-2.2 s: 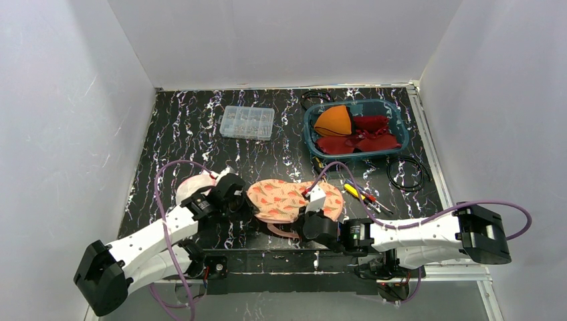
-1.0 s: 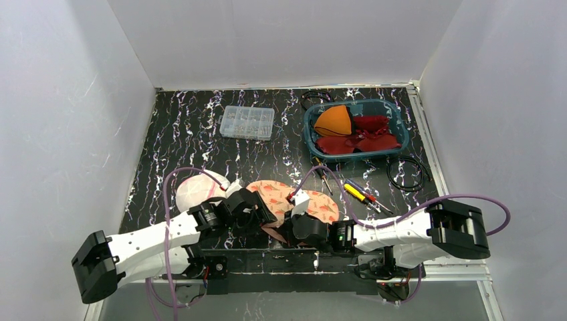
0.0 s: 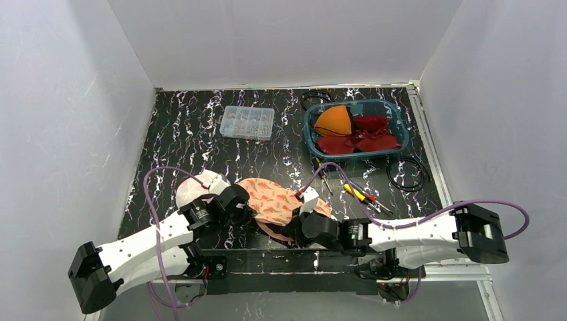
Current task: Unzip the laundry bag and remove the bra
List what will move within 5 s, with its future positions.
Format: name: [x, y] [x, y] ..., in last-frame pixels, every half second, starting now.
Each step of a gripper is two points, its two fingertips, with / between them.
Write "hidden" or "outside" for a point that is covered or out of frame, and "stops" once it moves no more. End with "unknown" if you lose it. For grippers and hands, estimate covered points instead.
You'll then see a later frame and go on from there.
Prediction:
peach patterned laundry bag: [283, 203] [278, 201] [273, 199] [272, 196] [270, 194] [268, 194] [269, 194] [285, 187] [277, 187] stops
robot's left gripper: [253, 212]/[254, 211] [246, 210]/[247, 208] [246, 215]/[261, 206] [262, 230]/[280, 222] [269, 226]/[285, 216] [269, 220]/[272, 218] [267, 215]/[268, 214] [277, 209]/[279, 208] [255, 217]/[272, 210] [262, 228]/[279, 219] [263, 225]/[270, 221]
robot's right gripper: [284, 228]/[284, 228] [296, 225]/[296, 225] [296, 227]/[296, 227] [285, 233]/[285, 233] [276, 231]/[276, 231] [277, 230]/[277, 230] [296, 225]/[296, 225] [305, 228]/[305, 228] [294, 231]/[294, 231] [275, 230]/[275, 230] [272, 230]/[272, 230]

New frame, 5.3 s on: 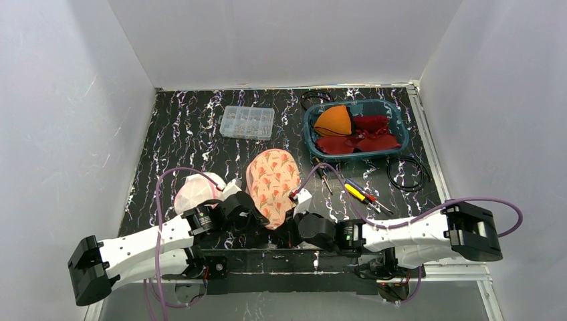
peach patterned laundry bag: [273, 188] [282, 188] [281, 187] [277, 187] [282, 190] [287, 193] [284, 194] [284, 194] [286, 196] [290, 195] [282, 189]
robot's left gripper: [265, 221]/[267, 220] [266, 216]/[267, 215] [258, 221]/[274, 212] [256, 233]/[272, 222] [254, 227]/[261, 222] [258, 220]/[260, 219] [257, 220]/[258, 219] [257, 220]/[259, 219] [258, 222]/[260, 220] [255, 227]/[269, 217] [245, 220]/[262, 215]
robot's right gripper: [276, 230]/[276, 230] [298, 229]/[298, 229] [298, 231]/[298, 231] [269, 231]/[269, 231] [265, 231]/[265, 231] [275, 230]/[275, 230] [282, 230]/[282, 230] [285, 230]/[285, 230] [280, 231]/[293, 226] [297, 216]/[313, 218] [299, 204]/[315, 204]

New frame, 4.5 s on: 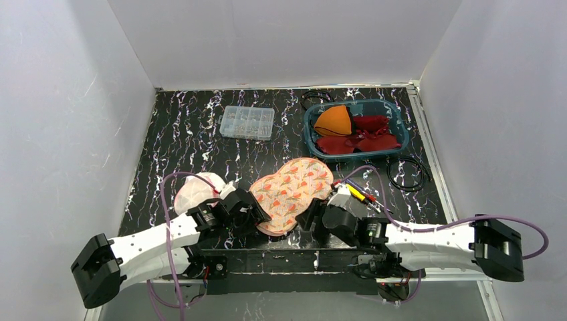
peach patterned laundry bag: [290, 195] [282, 189] [278, 186] [279, 186] [280, 186] [281, 187] [282, 188] [283, 189] [292, 199] [299, 208] [299, 208]
robot's left gripper: [256, 227]/[269, 217] [245, 220]/[262, 215] [230, 211]/[252, 207] [228, 190]/[252, 187] [235, 190]/[252, 188] [246, 196]/[249, 195] [265, 206]/[266, 207] [291, 215]/[292, 217] [316, 232]/[323, 244] [293, 214]/[309, 234] [237, 205]/[259, 209]
robot's right gripper: [297, 216]/[313, 218] [299, 204]/[315, 204] [291, 203]/[310, 194] [301, 219]/[317, 213] [299, 220]/[313, 215] [300, 212]/[315, 208] [302, 191]/[320, 190] [321, 181]/[342, 182] [344, 185]/[365, 189] [335, 191]/[355, 193] [315, 217]/[333, 218]

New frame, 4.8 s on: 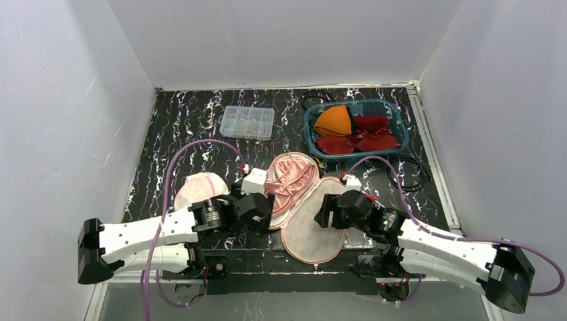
pink satin bra: [283, 188] [283, 188] [279, 190] [279, 194] [280, 198] [281, 200] [280, 200] stops
robot's left gripper: [247, 204]/[269, 211] [233, 203]/[254, 201] [239, 211]/[249, 208] [248, 217]/[250, 216] [251, 225]/[256, 223] [243, 221]/[257, 217] [244, 222]/[258, 218] [244, 224]/[258, 220] stops
robot's right gripper: [315, 217]/[332, 217] [315, 213]/[332, 215] [313, 211]/[330, 213] [296, 195]/[314, 198] [291, 184]/[310, 187] [300, 189]/[319, 192] [294, 192]/[309, 198] [290, 194]/[303, 201] [287, 193]/[299, 201] [288, 196]/[295, 202] [284, 194]/[292, 201]

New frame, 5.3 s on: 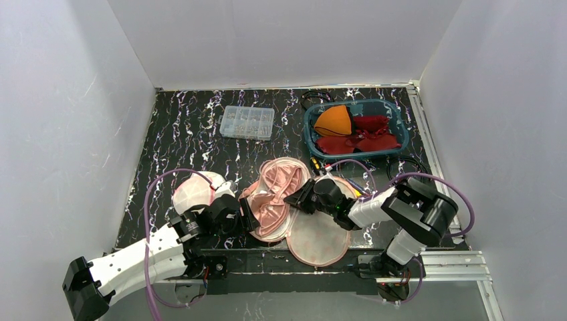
pink satin bra: [275, 199] [274, 199] [275, 197] [290, 178] [318, 128] [332, 82] [340, 80] [342, 103] [344, 127] [345, 138] [344, 138]
robot's right gripper: [285, 199]/[287, 200] [285, 194]/[285, 194] [286, 186]/[286, 186] [295, 157]/[295, 157] [325, 102]/[325, 102] [341, 54]/[341, 54] [365, 47]/[365, 47] [359, 95]/[359, 95] [359, 123]/[359, 123] [354, 133]/[366, 144] [351, 146]/[352, 147]

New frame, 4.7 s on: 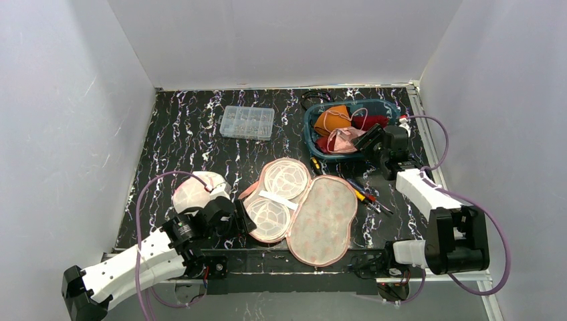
pink satin bra: [346, 138] [344, 138] [342, 130] [342, 134] [343, 134] [343, 135] [344, 135] [344, 135] [344, 135] [351, 130] [359, 123]
robot's right gripper: [353, 140]/[363, 149] [348, 141]/[348, 141] [339, 122]/[340, 123] [338, 130]/[349, 139] [356, 141]/[372, 149] [357, 134]/[366, 149] [363, 139]/[381, 142] [359, 148]/[366, 147] [368, 136]/[368, 136] [376, 118]/[376, 118] [372, 90]/[372, 90]

